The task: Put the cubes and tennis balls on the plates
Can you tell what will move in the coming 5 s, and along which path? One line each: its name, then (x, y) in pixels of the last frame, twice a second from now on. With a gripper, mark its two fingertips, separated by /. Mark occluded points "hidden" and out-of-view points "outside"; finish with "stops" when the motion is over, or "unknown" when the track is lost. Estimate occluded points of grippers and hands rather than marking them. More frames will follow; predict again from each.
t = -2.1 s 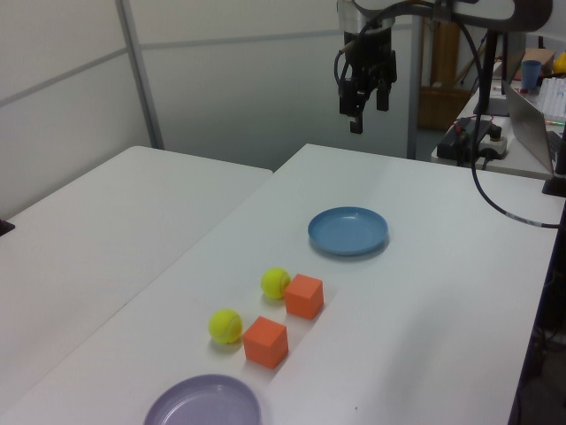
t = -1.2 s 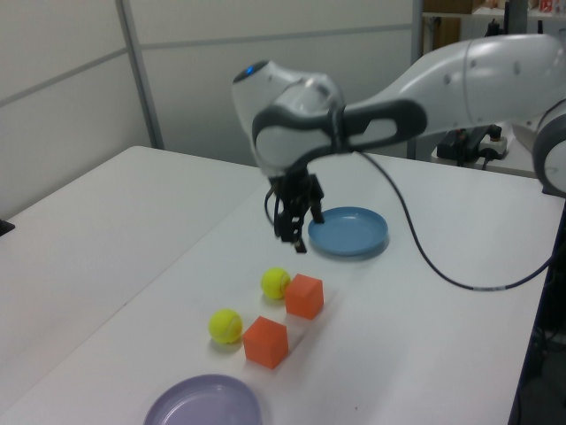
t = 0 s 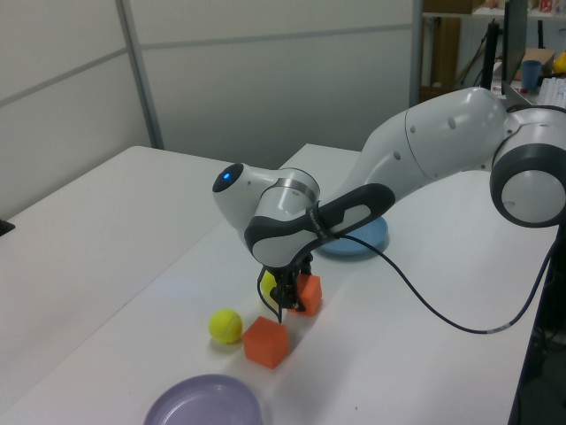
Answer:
orange cube: (303, 295) (305, 246) (339, 218) (333, 229) (333, 229) (333, 229) (333, 229) hidden (333, 229) stops
orange cube: (266, 342) (266, 342) (266, 342) (266, 342) (266, 342) (266, 342) (266, 342) (266, 342) (266, 344) (256, 335) (289, 250)
yellow tennis ball: (274, 283) (254, 278) (240, 274) (240, 274) (242, 274) (242, 274) (242, 274) hidden hidden hidden (242, 274)
yellow tennis ball: (225, 326) (225, 326) (225, 326) (225, 326) (225, 326) (225, 326) (225, 326) (225, 326) (225, 326) (225, 326) (195, 311)
gripper: (313, 284)/(302, 310) (317, 228)/(304, 249) (349, 214)/(336, 232) (337, 210)/(318, 234) (282, 211)/(262, 235) (247, 232)/(226, 259) (255, 277)/(238, 312) (270, 313)/(255, 351) (279, 324)/(266, 363) (273, 322)/(262, 348) (306, 241)/(292, 261)

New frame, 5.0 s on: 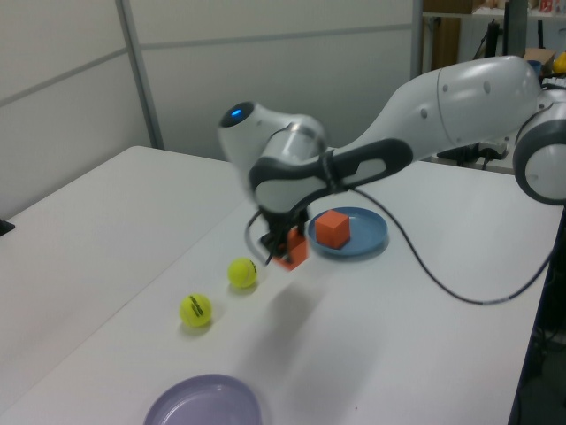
orange cube: (289, 250) (341, 235) (352, 233) (353, 232) (353, 232) (353, 232) (353, 232) (353, 232) hidden (353, 232) hidden
yellow tennis ball: (242, 274) (242, 274) (242, 274) (242, 274) (242, 274) (241, 276) (224, 279) (195, 283) (203, 378) (219, 411) (236, 411)
yellow tennis ball: (195, 311) (182, 301) (178, 299) (178, 299) (178, 299) (178, 299) (178, 299) (178, 299) hidden hidden (178, 299)
gripper: (306, 241)/(292, 261) (361, 228)/(348, 246) (367, 218)/(351, 242) (320, 204)/(297, 227) (257, 237)/(236, 262) (248, 256)/(229, 283) (240, 266)/(227, 285) (197, 271)/(181, 291) (203, 360)/(186, 390) (204, 368)/(181, 415) (187, 299)/(159, 334)

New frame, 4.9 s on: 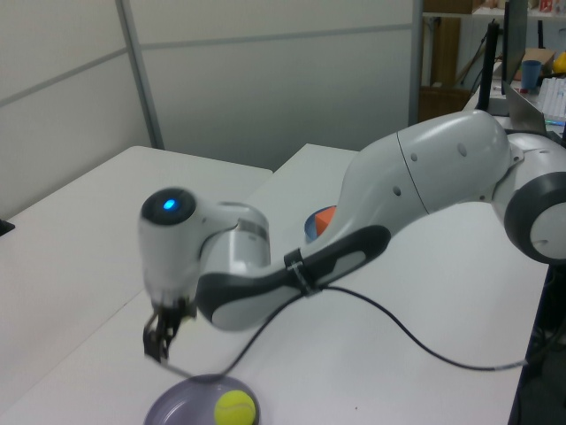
yellow tennis ball: (178, 299) (178, 299) (178, 299) (177, 296) (172, 289) (186, 320) (214, 386) stops
gripper: (190, 318)/(162, 357) (188, 278)/(161, 308) (195, 282)/(171, 312) (191, 290)/(175, 311) (186, 281)/(170, 301) (199, 308)/(180, 333) (225, 361)/(207, 397) (212, 291)/(184, 333) (283, 175)/(258, 208) (342, 160)/(314, 186) (363, 155)/(333, 180)

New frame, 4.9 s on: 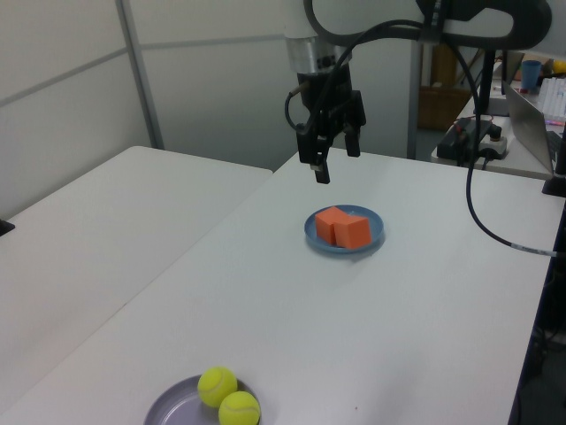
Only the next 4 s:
gripper: (354, 156)/(325, 181) (368, 149)/(338, 174) (361, 142)/(329, 165) (366, 138)/(336, 160) (365, 138)/(335, 161) (363, 141)/(334, 164) stops

